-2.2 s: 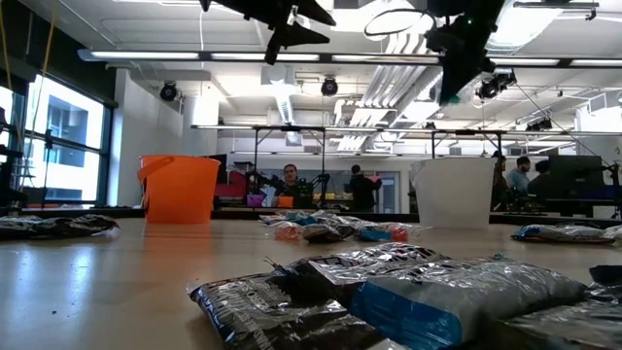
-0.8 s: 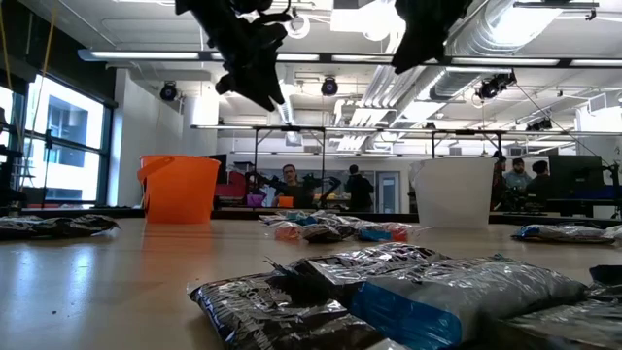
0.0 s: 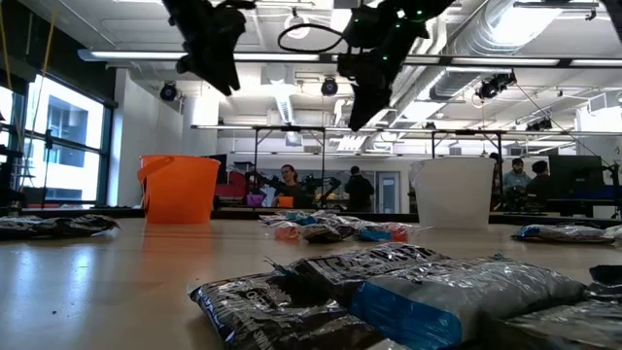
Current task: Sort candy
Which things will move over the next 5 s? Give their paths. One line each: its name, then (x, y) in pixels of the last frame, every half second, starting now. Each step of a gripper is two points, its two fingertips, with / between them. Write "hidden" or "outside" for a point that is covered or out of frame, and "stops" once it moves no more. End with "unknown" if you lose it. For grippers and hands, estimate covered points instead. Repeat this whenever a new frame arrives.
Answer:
green wrapped candy: (348, 220) (348, 220) (348, 220) (348, 220) (348, 220) (348, 220) (348, 220) (349, 216) (353, 208) (365, 197) (410, 178)
robot's left gripper: (230, 93)/(237, 88) (219, 84)/(228, 80) (219, 84)/(228, 80) (216, 85)/(225, 82) (215, 86)/(223, 83) (208, 90)/(217, 88) stops
robot's right gripper: (349, 127)/(352, 130) (331, 146)/(336, 149) (323, 167)/(329, 172) (340, 175)/(341, 177) (339, 176)/(341, 178) (338, 196)/(350, 198) (340, 220)/(353, 221) (342, 222)/(351, 223) (355, 222)/(355, 222) (352, 189)/(352, 189) (398, 130)/(398, 130)

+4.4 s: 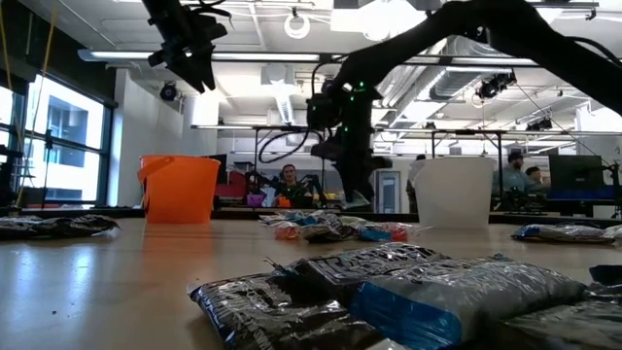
white jack-o'-lantern bucket: (453, 193) (453, 193) (453, 193) (454, 193) (456, 193) (457, 193) (451, 190) (432, 194) stops
green wrapped candy: (356, 201) (401, 182) (447, 162) (474, 151) hidden hidden hidden hidden hidden hidden hidden
robot's right gripper: (350, 199)/(350, 199) (388, 140)/(388, 140) (417, 128)/(417, 128) (462, 172)/(462, 172) (440, 159)/(451, 161) (378, 147)/(390, 154) (361, 190)/(372, 195) (347, 176)/(358, 181) (345, 174)/(356, 179) (349, 201)/(359, 205) (348, 205)/(358, 207)

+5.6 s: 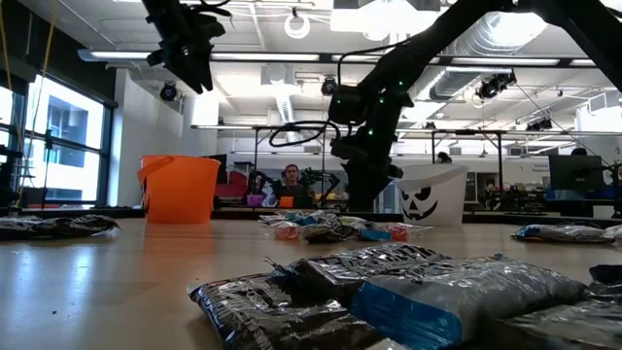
pale green clear-wrapped candy: (353, 222) (353, 221) (355, 210) (358, 175) (377, 136) (410, 148) (423, 157) hidden hidden hidden hidden
robot's right gripper: (352, 206)/(362, 209) (355, 225)/(364, 227) (362, 227)/(363, 227) (347, 175)/(348, 175) (388, 127)/(388, 127) (427, 153)/(427, 153) (425, 157)/(428, 157) (386, 142)/(392, 143) (328, 130)/(326, 129) (326, 165)/(324, 162) (319, 182)/(319, 179)

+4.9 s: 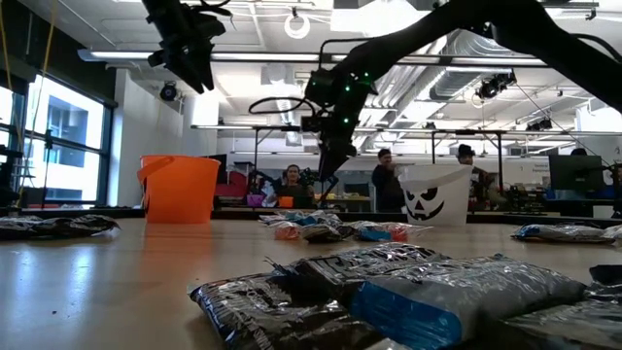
teal wrapped candy: (318, 216) (318, 216) (318, 216) (318, 216) (318, 216) (318, 216) (335, 193) (374, 151) (405, 119) hidden hidden
robot's right gripper: (321, 181)/(320, 178) (323, 198)/(324, 196) (319, 196)/(316, 194) (325, 216)/(322, 212) (323, 221)/(321, 218) (324, 222)/(324, 222) (343, 199)/(343, 199) (378, 132)/(378, 132) (424, 128)/(424, 128) (441, 167)/(441, 167) (422, 157)/(429, 160)

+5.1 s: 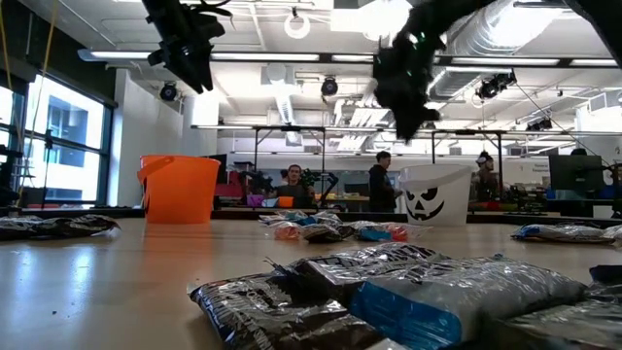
robot's right gripper: (395, 138)/(402, 142) (320, 103)/(320, 106) (302, 134)/(310, 139) (300, 170)/(309, 176) (303, 175)/(312, 180) (290, 198)/(299, 201) (305, 208)/(313, 210) (298, 206)/(307, 209) (295, 205)/(305, 209) (294, 201)/(303, 207) (292, 194)/(299, 201)

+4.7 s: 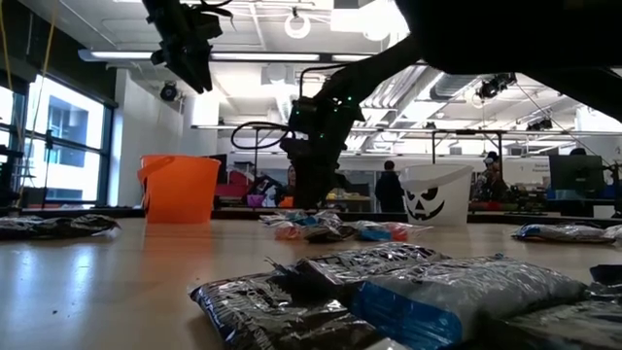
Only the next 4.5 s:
robot's right gripper: (295, 201)/(303, 207) (293, 194)/(300, 201) (311, 207)/(315, 211) (307, 213)/(311, 216) (295, 212)/(299, 214) (296, 215)/(297, 214) (298, 213)/(305, 215) (283, 195)/(291, 199) (286, 207)/(294, 211) (283, 210)/(291, 213)

